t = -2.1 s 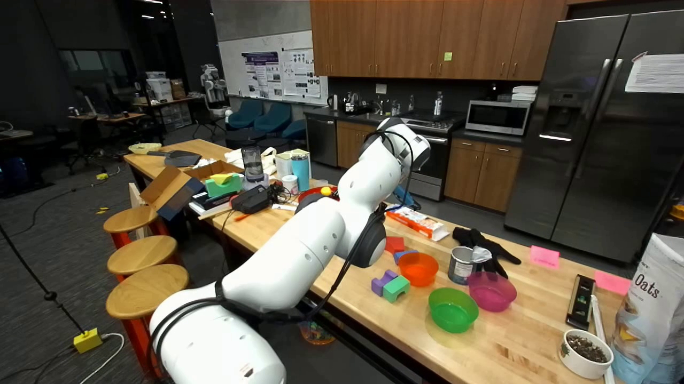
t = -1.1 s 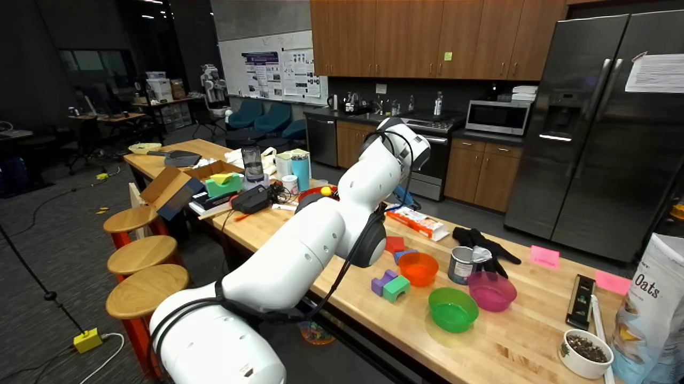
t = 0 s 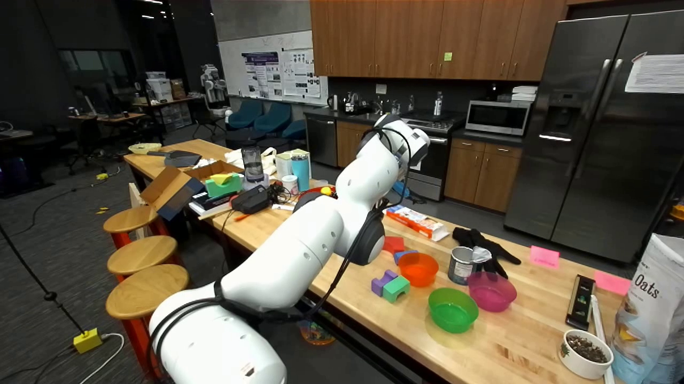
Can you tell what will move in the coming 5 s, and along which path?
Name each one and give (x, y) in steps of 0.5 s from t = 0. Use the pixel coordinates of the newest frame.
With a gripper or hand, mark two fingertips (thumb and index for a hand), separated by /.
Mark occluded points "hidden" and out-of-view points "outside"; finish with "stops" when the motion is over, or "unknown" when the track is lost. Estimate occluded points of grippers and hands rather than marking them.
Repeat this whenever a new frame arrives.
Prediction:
gripper: (363, 216)/(345, 201) (357, 202)/(339, 187) (341, 190)/(328, 178) (321, 183)/(313, 172) (318, 184)/(312, 173) (323, 185)/(325, 177) (332, 188)/(340, 183) (333, 187)/(342, 183) (341, 173)/(355, 169) (338, 166)/(355, 164) (330, 171)/(350, 170)

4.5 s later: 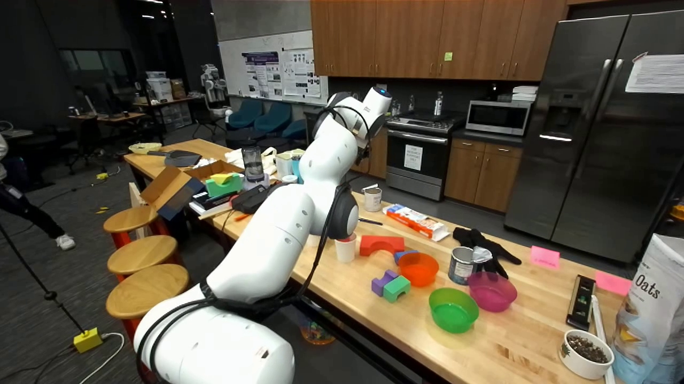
human hand on the left: outside outside outside outside outside outside outside outside (20, 158)/(22, 161) (74, 143)/(76, 146) (135, 126)/(137, 128)
gripper: (338, 166)/(355, 164) (329, 171)/(350, 171) (327, 175)/(349, 173) (330, 181)/(352, 180) (347, 190)/(369, 191) (319, 198)/(342, 200) (301, 215)/(323, 218) (298, 219)/(320, 223) (305, 227)/(327, 231) stops

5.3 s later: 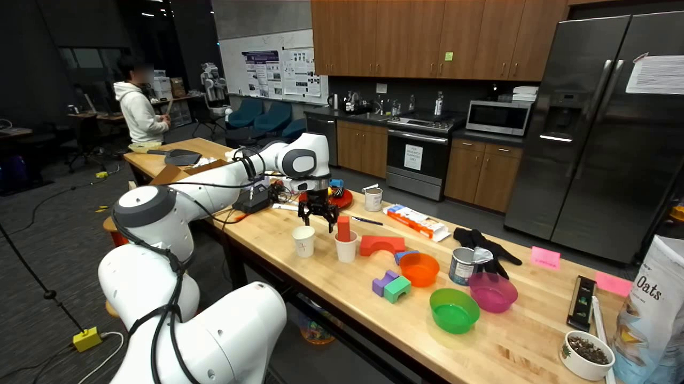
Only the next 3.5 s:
white paper cup: (345, 247) (345, 247) (353, 252) (361, 258) stops
red rectangular foam block: (343, 234) (343, 234) (359, 249) (375, 266) stops
human hand on the left: (168, 116)/(170, 118) (221, 111)/(224, 113) (270, 113)/(274, 115) (318, 116)/(321, 119) (366, 122)/(370, 125) (427, 132)/(430, 135) (516, 138)/(519, 142) (629, 151)/(634, 157)
human hand on the right: outside (234, 108)/(237, 110) (273, 109)/(276, 111) (322, 111)/(325, 114) (374, 115)/(376, 118) (434, 122)/(438, 125) (524, 129)/(529, 133) (634, 139)/(640, 143)
gripper: (308, 228)/(330, 232) (310, 230)/(332, 233) (325, 234)/(347, 236) (325, 233)/(346, 235) (325, 233)/(346, 235) (327, 235)/(349, 237) (342, 239)/(365, 237) (356, 225)/(378, 222)

